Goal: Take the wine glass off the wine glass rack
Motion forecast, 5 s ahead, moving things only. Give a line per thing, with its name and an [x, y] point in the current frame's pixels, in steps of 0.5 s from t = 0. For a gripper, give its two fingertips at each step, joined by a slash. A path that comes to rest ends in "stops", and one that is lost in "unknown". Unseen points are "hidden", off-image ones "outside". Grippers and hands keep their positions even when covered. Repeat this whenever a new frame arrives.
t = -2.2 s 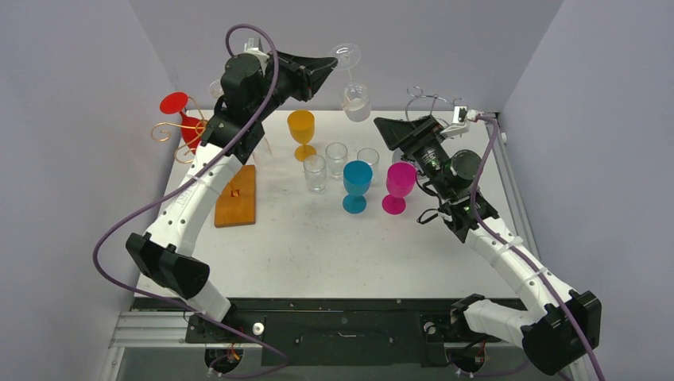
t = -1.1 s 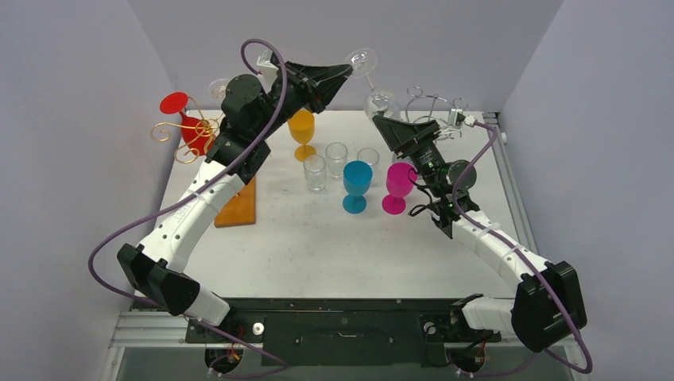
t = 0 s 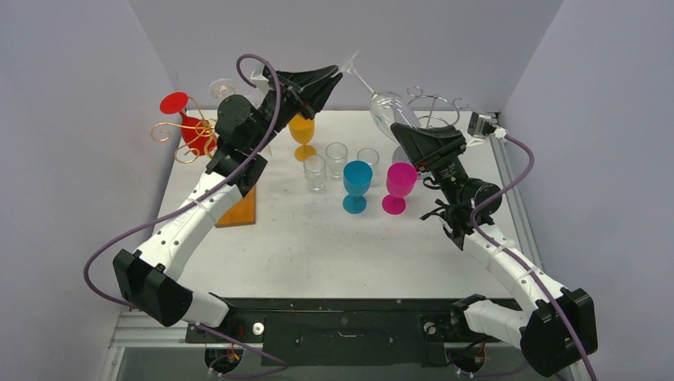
clear wine glass: [384, 102] [398, 115] [433, 123] [463, 178] [450, 190] [438, 188] stops
robot's left gripper: [340, 72]/[338, 68] [353, 101]/[346, 78] [342, 129]/[347, 103] [318, 144]/[337, 132] [303, 154]/[327, 151] [304, 160]/[329, 160] [306, 161]/[331, 160] [307, 161]/[333, 161] [304, 154]/[330, 152] [217, 116]/[248, 98] [147, 118]/[168, 92]
robot's right gripper: [394, 124]/[393, 122] [405, 127]/[406, 127] [436, 132]/[439, 133] [461, 178]/[466, 180] [444, 190]/[448, 192] [430, 184]/[434, 186] [429, 173]/[438, 178] [434, 171]/[444, 177] [439, 167]/[450, 174] [411, 159]/[425, 165] [398, 155]/[412, 159]

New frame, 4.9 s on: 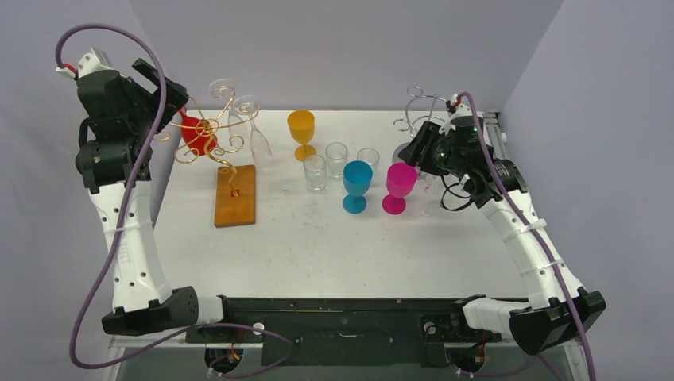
robot's left gripper: [157, 114]/[182, 88] [141, 119]/[153, 102] [154, 115]/[162, 102] [162, 111]/[166, 102] [165, 104]/[166, 102] [167, 100]/[168, 98] [168, 95]/[168, 94] [171, 94]/[171, 92] [166, 100]/[166, 98] [167, 108]/[167, 107] [163, 116]/[163, 115]

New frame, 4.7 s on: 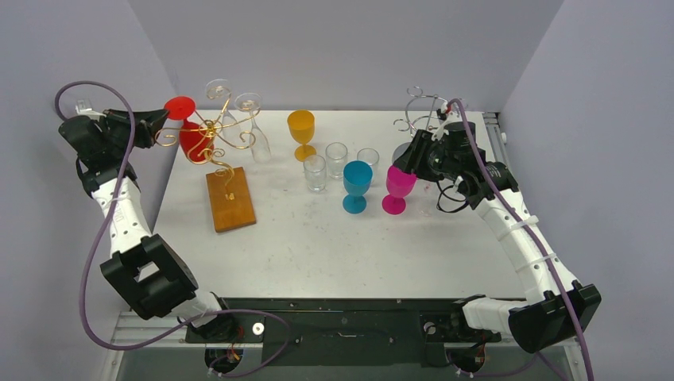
red wine glass: [191, 130] [184, 134] [177, 138] [169, 141] [151, 134] [142, 104] [197, 73] [303, 84] [349, 91] [367, 94] [377, 100]
robot's left gripper: [166, 111]/[166, 110] [161, 117]/[160, 116] [151, 118]/[151, 117] [149, 124]/[149, 123] [134, 117]/[135, 116] [122, 85]/[122, 84] [173, 37]/[174, 36] [288, 57]/[289, 56] [326, 66]/[325, 64] [324, 62]/[323, 61] [328, 72]/[327, 70]
robot's right gripper: [395, 163]/[408, 167] [394, 165]/[407, 169] [394, 166]/[406, 169] [393, 166]/[405, 170] [392, 167]/[404, 170] [391, 167]/[404, 170] [398, 155]/[416, 160] [405, 128]/[422, 136] [388, 121]/[399, 126] [384, 110]/[389, 113] [391, 106]/[388, 105]

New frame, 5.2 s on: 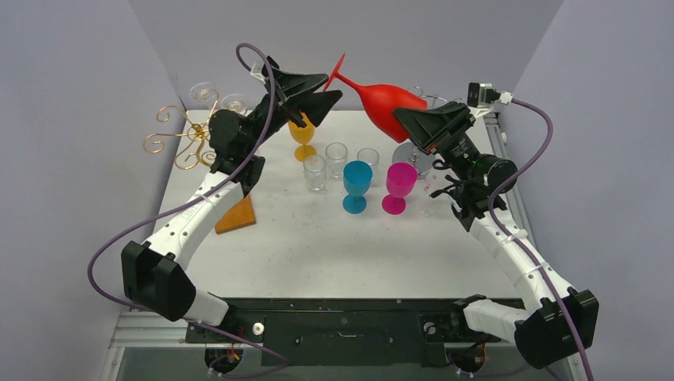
red wine glass: [381, 103] [379, 133] [362, 162] [335, 180] [330, 190] [328, 199] [326, 205] stops
robot's left gripper: [340, 91]/[328, 76] [306, 137]/[315, 120] [215, 141]/[248, 126] [175, 121]/[211, 100] [174, 122]/[205, 99] [181, 119]/[209, 97] [183, 118]/[211, 96] stops
robot's right gripper: [395, 108]/[393, 108] [414, 118]/[416, 119] [349, 163]/[352, 163] [316, 183]/[319, 183] [315, 192]/[318, 191] [313, 205]/[316, 204] [310, 208]/[319, 204] [308, 206]/[322, 201] [308, 195]/[325, 189] [309, 190]/[328, 184] [314, 182]/[340, 175]

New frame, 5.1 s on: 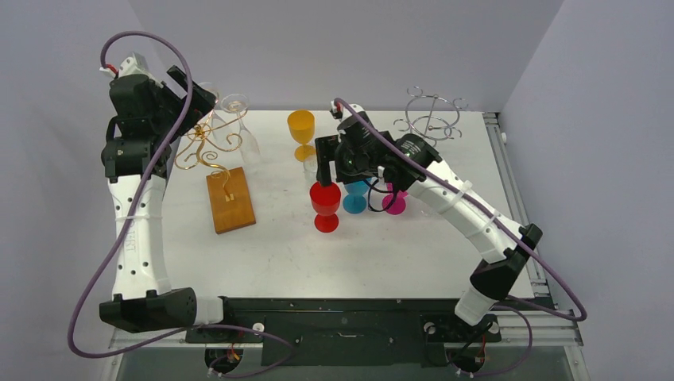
clear champagne flute: [215, 117] [215, 117] [215, 117] [215, 117] [215, 117] [215, 117] [215, 117] [216, 116] [217, 115] [212, 111] [202, 104]
robot's left gripper: [186, 118]/[212, 96] [179, 102]/[191, 88] [183, 100]/[190, 89] [187, 100]/[192, 90] [192, 96]/[194, 91] [193, 90]/[193, 89] [194, 91]/[195, 89] [194, 88]/[194, 86] [195, 86]/[195, 84] [192, 87]/[192, 86] [176, 91]/[176, 90]
robot's right gripper: [319, 177]/[347, 171] [341, 167]/[370, 165] [347, 165]/[376, 163] stops

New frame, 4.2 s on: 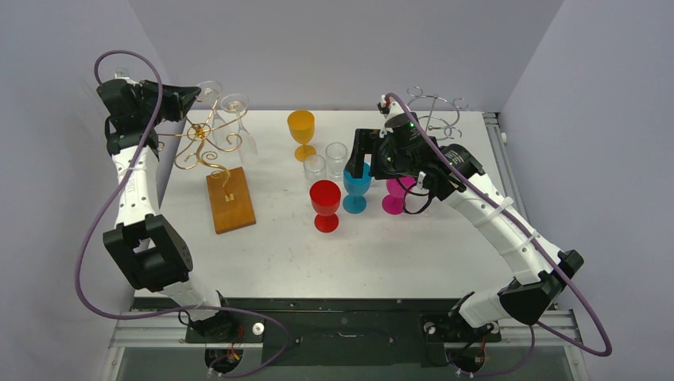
clear champagne flute: [218, 115] [208, 108] [198, 101] [188, 95] [231, 85] [276, 75] [316, 77] [338, 99] [345, 104] [349, 104] [355, 105]
robot's left gripper: [198, 90]/[198, 88] [184, 88]/[184, 86] [172, 90]/[172, 88] [169, 71]/[169, 69] [200, 34]/[200, 33] [253, 27]/[253, 25] [289, 43]/[288, 42] [314, 68]/[313, 66] [318, 66]/[317, 64] [317, 68]/[316, 66] [310, 69]/[308, 67]
robot's right gripper: [348, 167]/[376, 166] [347, 168]/[376, 167] [347, 168]/[376, 167] [347, 164]/[375, 164] [352, 156]/[381, 156] [363, 130]/[391, 136] [356, 121]/[380, 128] [359, 130]/[375, 137] [360, 128]/[367, 135] [364, 125]/[361, 129] [379, 125]/[376, 124]

